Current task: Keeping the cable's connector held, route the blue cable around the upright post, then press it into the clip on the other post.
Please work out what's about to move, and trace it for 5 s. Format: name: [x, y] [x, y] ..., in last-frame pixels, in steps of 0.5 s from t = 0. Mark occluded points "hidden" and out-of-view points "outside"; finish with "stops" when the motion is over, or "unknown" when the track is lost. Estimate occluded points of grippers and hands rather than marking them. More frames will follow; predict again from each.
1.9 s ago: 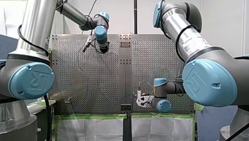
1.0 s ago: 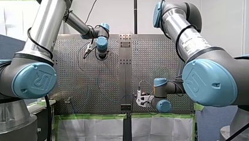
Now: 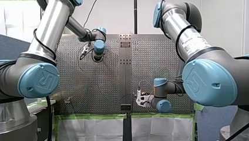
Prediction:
blue cable: [97, 83] [97, 83] [97, 83] [97, 83] [98, 84] [98, 85] [98, 86] [98, 86] [99, 87] stops
robot's left gripper: [99, 58] [100, 60] [98, 59] [98, 60] [98, 68] [98, 73] [98, 79] [98, 80] [99, 86] [101, 91] [104, 93]

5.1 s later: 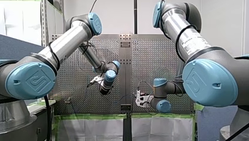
blue cable: [100, 88] [100, 89] [100, 90] [100, 90] [101, 91] [102, 91] [103, 91] stops
robot's left gripper: [105, 93] [104, 99] [107, 101] [110, 102] [115, 109] [120, 107] [124, 105] [127, 103] [124, 104] [127, 105] [130, 103]
robot's right gripper: [144, 97] [144, 97] [144, 97] [145, 97] [146, 97] [151, 98] [155, 98] stops

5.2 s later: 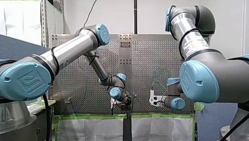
robot's left gripper: [131, 103] [130, 102] [129, 102] [129, 101] [131, 99] [131, 98] [132, 97] [130, 98] [132, 97] [130, 98] [129, 101]
robot's right gripper: [156, 99] [156, 99] [157, 100] [160, 100] [160, 101] [161, 104] [161, 104] [161, 103] stops

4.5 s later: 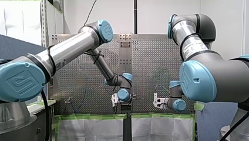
robot's left gripper: [130, 98] [129, 101] [129, 101] [131, 102] [131, 98] [132, 97] [129, 96] [127, 101] [128, 99] [127, 97] [125, 97]
robot's right gripper: [160, 102] [160, 101] [160, 101] [160, 102] [160, 101] [160, 101] [159, 100] [159, 99] [160, 99] [160, 97] [162, 96]

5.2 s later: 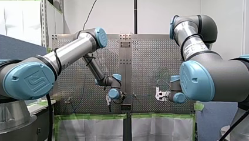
blue cable: [108, 90] [108, 90] [107, 95] [108, 108] [111, 120] stops
robot's left gripper: [124, 96] [124, 95] [124, 97] [124, 100] [127, 102] [128, 103] [129, 101] [132, 97] [133, 97] [132, 97] [129, 98]

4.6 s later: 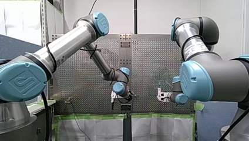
robot's left gripper: [131, 97] [129, 98] [132, 98] [129, 105] [129, 105] [128, 104] [124, 106] [128, 107] [128, 104] [131, 103] [127, 105]

